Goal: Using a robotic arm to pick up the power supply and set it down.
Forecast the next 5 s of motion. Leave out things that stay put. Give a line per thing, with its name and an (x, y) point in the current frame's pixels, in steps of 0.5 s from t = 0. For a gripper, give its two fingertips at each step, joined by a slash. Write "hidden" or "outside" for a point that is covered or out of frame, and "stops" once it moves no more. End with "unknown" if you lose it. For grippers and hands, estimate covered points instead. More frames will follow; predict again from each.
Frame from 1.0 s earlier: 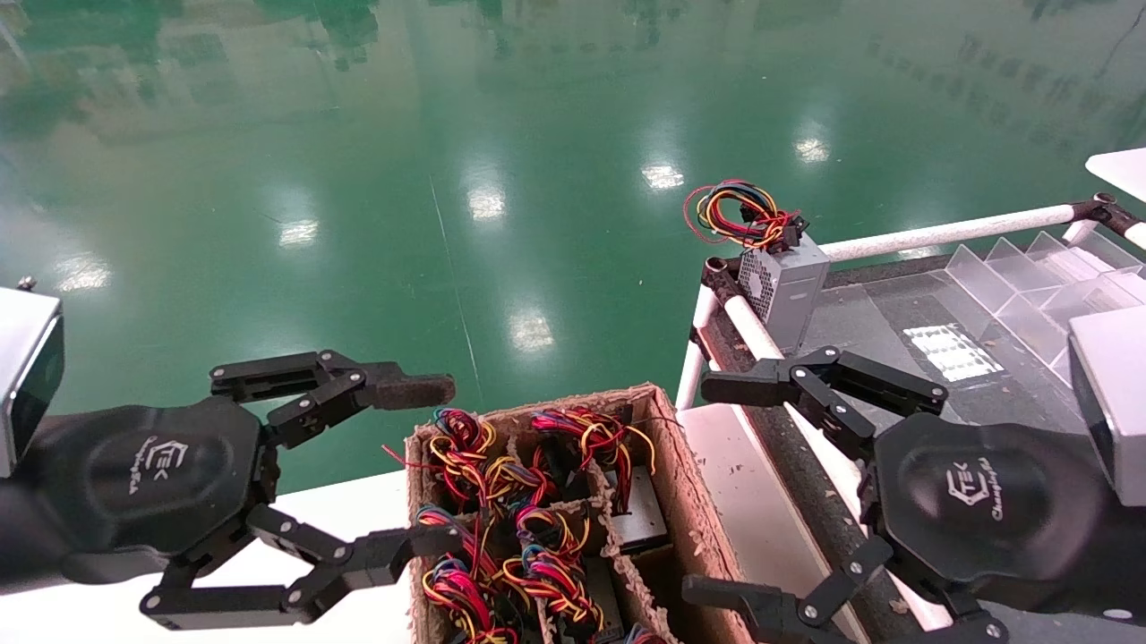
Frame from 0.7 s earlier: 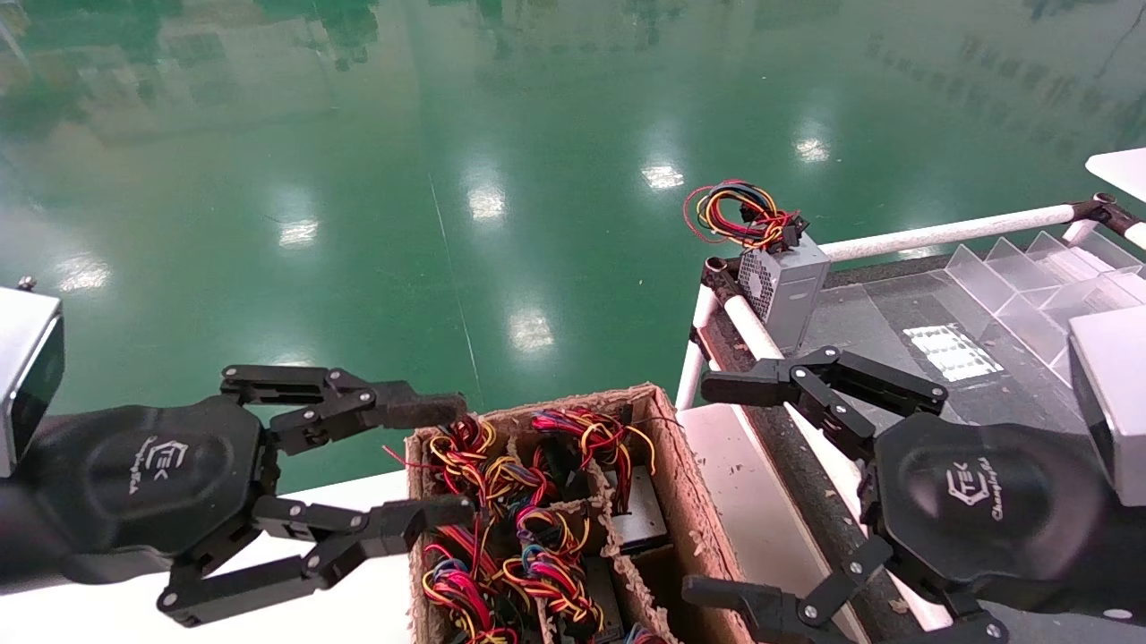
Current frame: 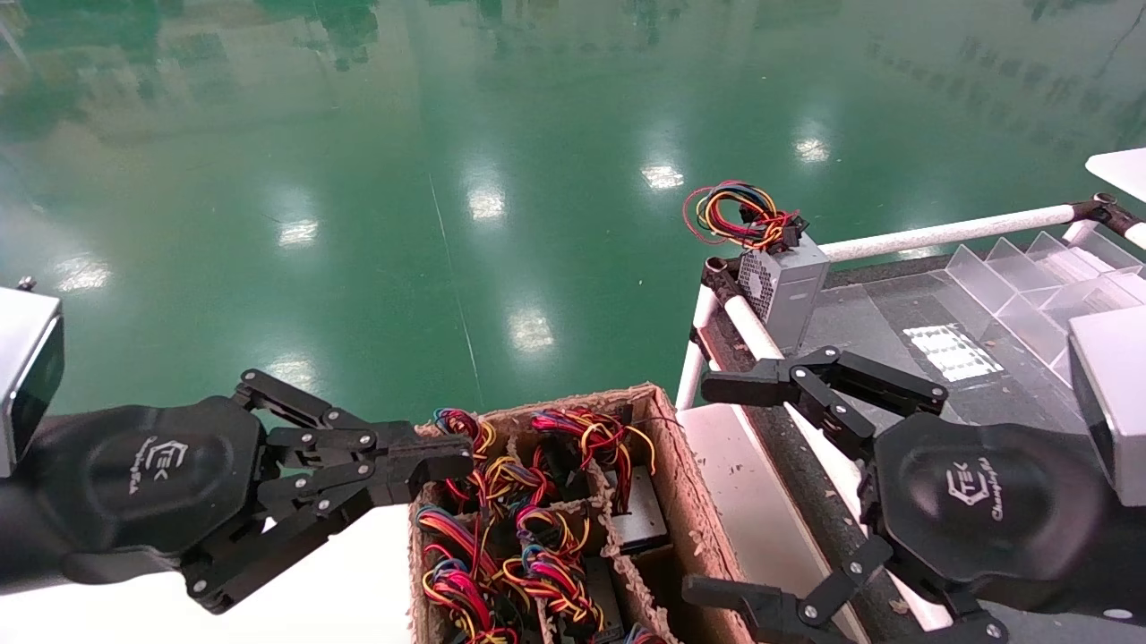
gray power supply with colored cables: (625, 504) (625, 504) (625, 504) (625, 504) (625, 504) (625, 504) (628, 491) (636, 456) (645, 422) (797, 294) (949, 166)
robot's left gripper: (475, 467)/(474, 446) (475, 461)/(475, 451) (475, 475)/(473, 438) (466, 518)/(461, 404) (449, 556)/(443, 379) (441, 569)/(435, 372) stops
robot's right gripper: (725, 593)/(728, 434) (725, 593)/(728, 434) (721, 584)/(726, 431) (634, 491)/(661, 398) (566, 456)/(595, 383) (564, 460)/(585, 402) (566, 440)/(576, 414) (580, 399)/(584, 391) (665, 247)/(670, 241) outside outside

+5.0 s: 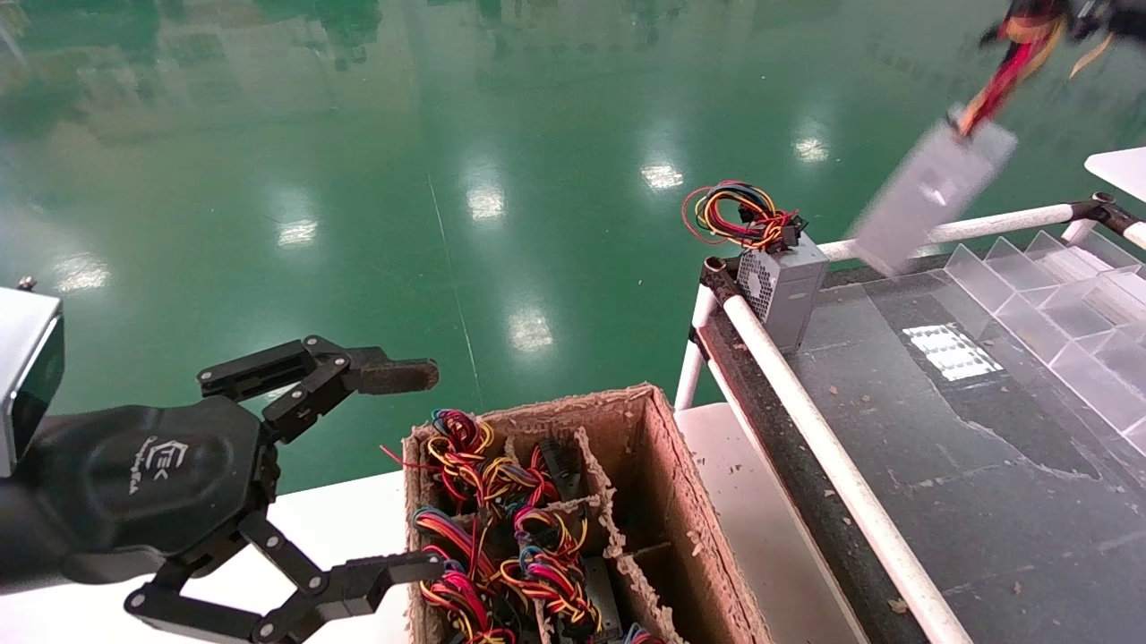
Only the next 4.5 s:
gray power supply with colored cables: (949, 166) (884, 223) (850, 243) (865, 252) (875, 264) (849, 268) (829, 252) (831, 252) (829, 256) (822, 258)
robot's right gripper: outside (917, 88)/(923, 84) (855, 113)/(861, 110) (898, 120)/(904, 116) (917, 118)/(923, 113) (849, 124)/(855, 120) (827, 131)/(832, 127) (828, 136)/(841, 125) (818, 163)/(852, 134) (814, 146)/(868, 106)

